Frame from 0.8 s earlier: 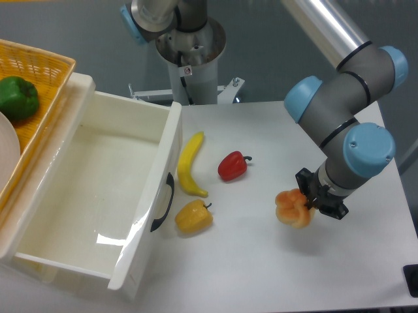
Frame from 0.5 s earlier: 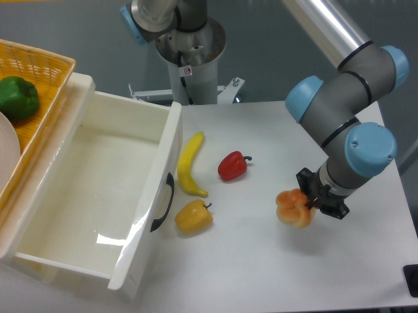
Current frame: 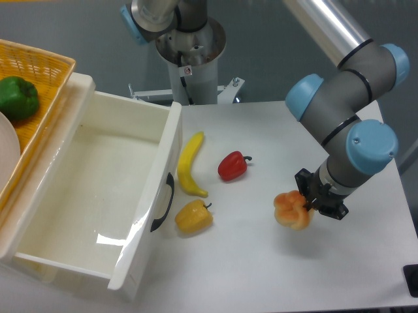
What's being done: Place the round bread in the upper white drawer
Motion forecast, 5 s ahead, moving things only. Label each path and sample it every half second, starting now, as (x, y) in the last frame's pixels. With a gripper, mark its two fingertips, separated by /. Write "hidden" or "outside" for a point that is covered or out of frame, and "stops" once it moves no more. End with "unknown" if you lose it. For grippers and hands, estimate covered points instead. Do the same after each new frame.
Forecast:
round bread roll: (293, 210) (290, 209) (262, 209) (229, 207) (173, 198) (118, 192) (98, 191) (122, 210) (111, 217) (108, 217) (108, 217)
gripper: (308, 204)/(308, 204) (306, 202)/(306, 202) (288, 201)/(288, 201) (246, 197)/(246, 197) (195, 186)/(195, 186) (130, 183)/(130, 182) (122, 189)/(102, 173) (133, 193)/(98, 165) (145, 200)/(107, 171) (230, 196)/(188, 176) (300, 211)/(259, 191)

